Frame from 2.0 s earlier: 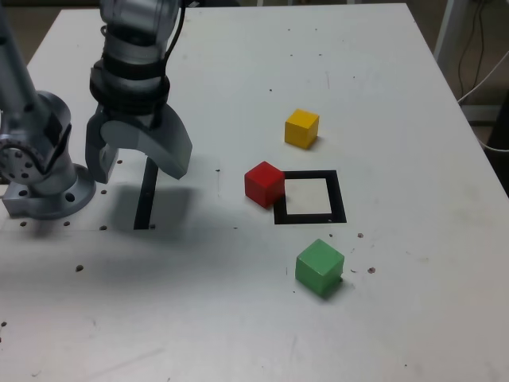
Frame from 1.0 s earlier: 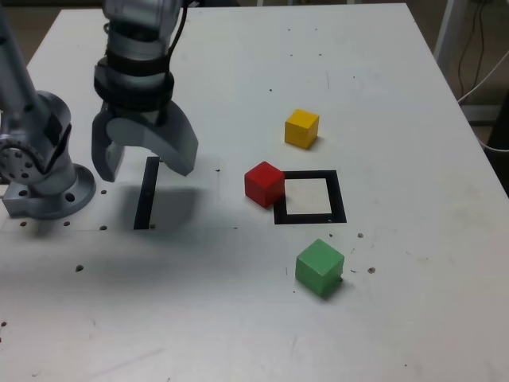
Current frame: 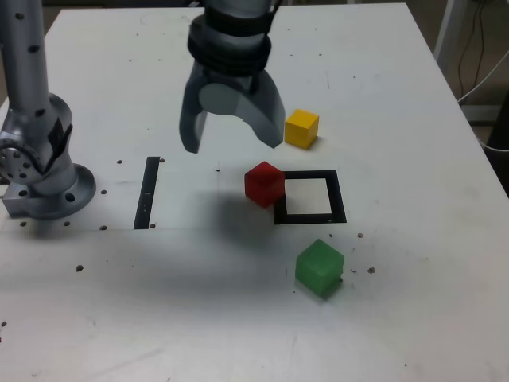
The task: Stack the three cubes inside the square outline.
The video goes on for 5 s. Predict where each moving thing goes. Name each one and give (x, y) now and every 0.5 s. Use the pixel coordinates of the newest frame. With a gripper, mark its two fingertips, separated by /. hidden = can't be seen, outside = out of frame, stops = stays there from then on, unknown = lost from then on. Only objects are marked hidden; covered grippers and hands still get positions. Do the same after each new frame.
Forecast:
red cube: (265, 184) (265, 184) (265, 184) (265, 184) (265, 184) (265, 184) (264, 184) (262, 184) (260, 184) (263, 176) (268, 166)
gripper: (269, 161)/(197, 141) (288, 168)/(219, 147) (288, 168)/(219, 145) (292, 175)/(229, 140) (286, 190)/(229, 147) (289, 203)/(235, 159) (293, 217)/(242, 176) (276, 209)/(244, 184) (261, 194)/(244, 181) (261, 194)/(244, 181) (266, 179)/(248, 166)

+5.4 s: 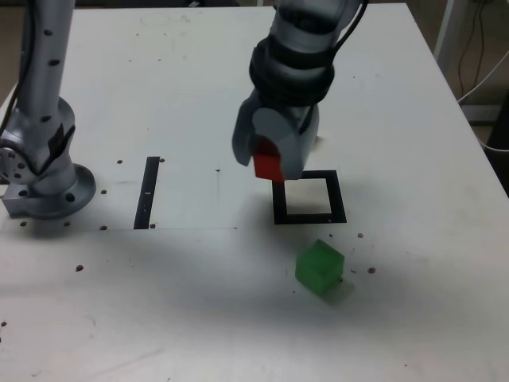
red cube: (271, 158) (286, 165) (298, 175) (305, 185) (308, 188) (310, 189) stops
gripper: (281, 171)/(259, 160) (294, 174)/(272, 168) (306, 185)/(284, 179) (311, 195)/(289, 189) (318, 200)/(291, 193) (348, 207)/(289, 190) (347, 201)/(282, 183) (343, 174)/(276, 157) (341, 162)/(274, 144) (331, 123)/(269, 108) (333, 113)/(275, 98)

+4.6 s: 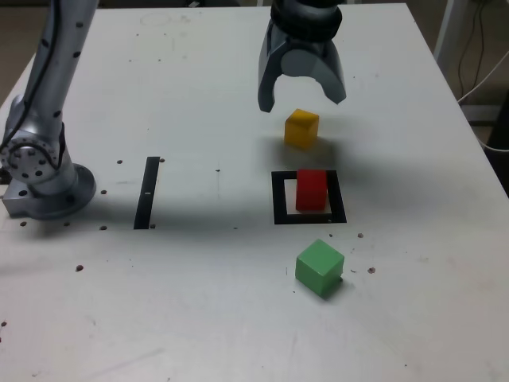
yellow cube: (301, 129) (301, 129) (301, 129) (301, 129) (301, 129) (301, 129) (297, 129) (292, 128) (289, 122) (285, 104) (286, 111)
gripper: (331, 116)/(270, 102) (333, 112)/(275, 97) (344, 122)/(287, 99) (335, 130)/(281, 101) (328, 141)/(275, 112) (327, 152)/(280, 127) (299, 140)/(280, 130) (299, 140)/(281, 130) (297, 137)/(279, 127) (296, 114)/(277, 105) (296, 115)/(276, 106)

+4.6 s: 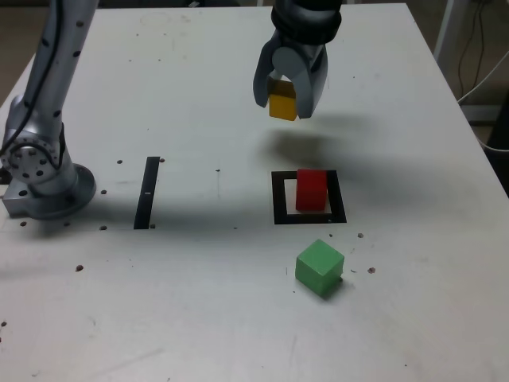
yellow cube: (284, 100) (287, 114) (289, 128) (304, 140) (305, 153) (309, 163) (315, 168) (313, 170) (313, 170) (313, 170) hidden
gripper: (296, 114)/(276, 105) (297, 117)/(276, 108) (301, 142)/(278, 134) (313, 153)/(289, 146) (313, 166)/(290, 159) (315, 176)/(292, 169) (353, 189)/(295, 170) (357, 192)/(291, 170) (357, 172)/(288, 151) (354, 147)/(281, 128) (353, 157)/(278, 136)

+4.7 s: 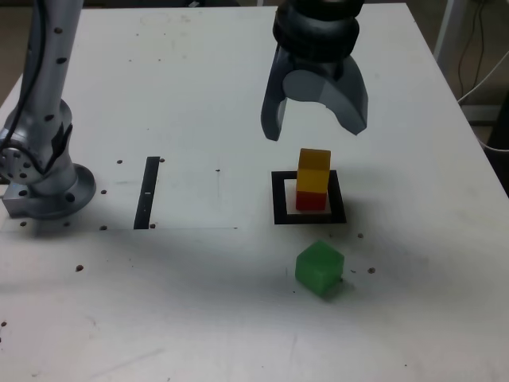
gripper: (353, 147)/(280, 129) (353, 173)/(277, 150) (359, 217)/(277, 189) (374, 245)/(292, 213) (373, 248)/(293, 212) (373, 261)/(302, 208) (370, 265)/(302, 212) (366, 293)/(302, 238) (355, 304)/(301, 258) (326, 281)/(306, 265) (323, 279)/(305, 264)

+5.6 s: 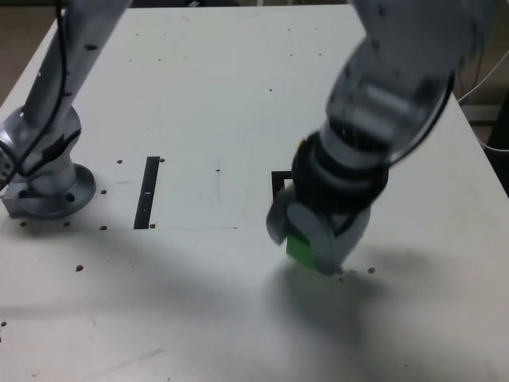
green cube: (309, 242) (312, 181) (313, 146) (308, 133) (308, 135) (309, 141) (310, 146) stops
gripper: (316, 256)/(298, 242) (322, 190)/(302, 177) (323, 161)/(303, 149) (316, 144)/(296, 136) (313, 151)/(292, 145) (313, 155)/(292, 149) (335, 165)/(292, 153) (358, 171)/(288, 150) (363, 160)/(290, 140) (342, 127)/(265, 111) (280, 123)/(205, 105)

